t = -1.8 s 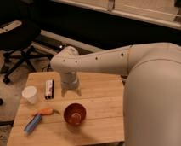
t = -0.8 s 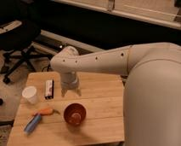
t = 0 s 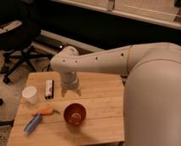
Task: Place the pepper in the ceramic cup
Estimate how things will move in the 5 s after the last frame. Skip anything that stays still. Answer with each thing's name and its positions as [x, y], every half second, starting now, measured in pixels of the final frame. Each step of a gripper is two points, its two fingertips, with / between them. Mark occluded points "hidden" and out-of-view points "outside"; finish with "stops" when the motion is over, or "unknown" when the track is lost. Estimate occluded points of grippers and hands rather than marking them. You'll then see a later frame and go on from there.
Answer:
robot's right gripper: [62, 95]/[80, 93] [61, 94]/[78, 91] [50, 97]/[65, 86] [38, 106]/[48, 90] [35, 108]/[45, 91] [35, 108]/[44, 91] [39, 112]/[46, 95] [40, 117]/[44, 100] [39, 121]/[43, 104] [39, 122]/[42, 106] [41, 120]/[44, 105]

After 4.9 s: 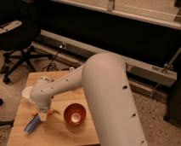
orange pepper: [46, 112] [46, 112] [46, 112] [46, 109] [45, 100] [51, 94] [52, 87] [41, 80] [30, 79] [20, 81] [19, 81]
robot's right gripper: [41, 121]/[43, 105] [42, 119]/[44, 104] [43, 117]/[45, 108] [45, 113]/[46, 107] [45, 102]/[47, 97] [50, 96]/[51, 90] [52, 90]/[53, 84] [42, 81]/[44, 76] [27, 80]/[30, 74] [20, 84]/[24, 78] [18, 84]/[22, 79]

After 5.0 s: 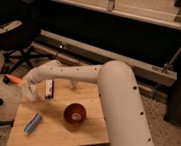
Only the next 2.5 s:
orange pepper: [19, 81] [20, 81] [21, 81] [21, 83] [21, 86] [21, 87]
robot's right gripper: [18, 84]/[22, 79] [17, 83]/[21, 78] [19, 84]/[23, 78] [21, 86]/[25, 80] [21, 88]/[25, 82] [17, 95]/[27, 81]

